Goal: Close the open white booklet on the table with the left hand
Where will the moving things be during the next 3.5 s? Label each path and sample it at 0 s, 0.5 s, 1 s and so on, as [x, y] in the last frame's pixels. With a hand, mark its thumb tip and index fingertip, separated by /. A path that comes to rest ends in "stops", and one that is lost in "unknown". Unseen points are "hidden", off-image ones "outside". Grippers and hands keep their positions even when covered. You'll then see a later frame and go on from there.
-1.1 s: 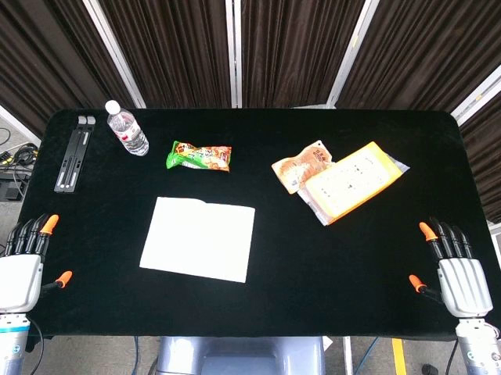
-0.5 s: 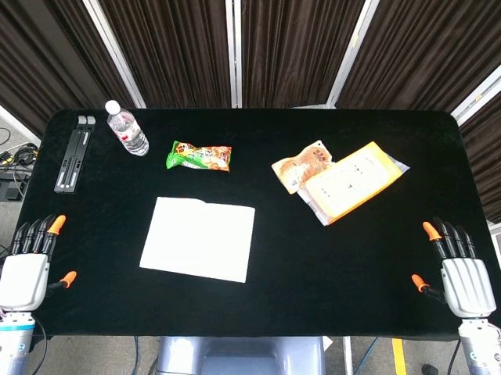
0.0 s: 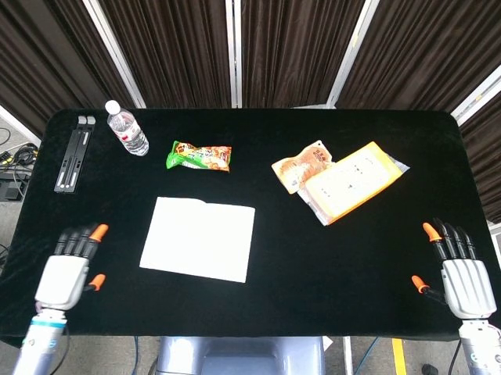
white booklet: [198, 239] [198, 239] [198, 239] [199, 238] [201, 235] [209, 231] [224, 238] [224, 238]
left robot hand: [103, 276]/[106, 226] [138, 273]/[149, 229] [159, 268]/[172, 228] [160, 266]/[173, 228] [162, 260]/[174, 227] [175, 255]/[189, 223] [183, 255]/[199, 221] [132, 266]/[142, 217]

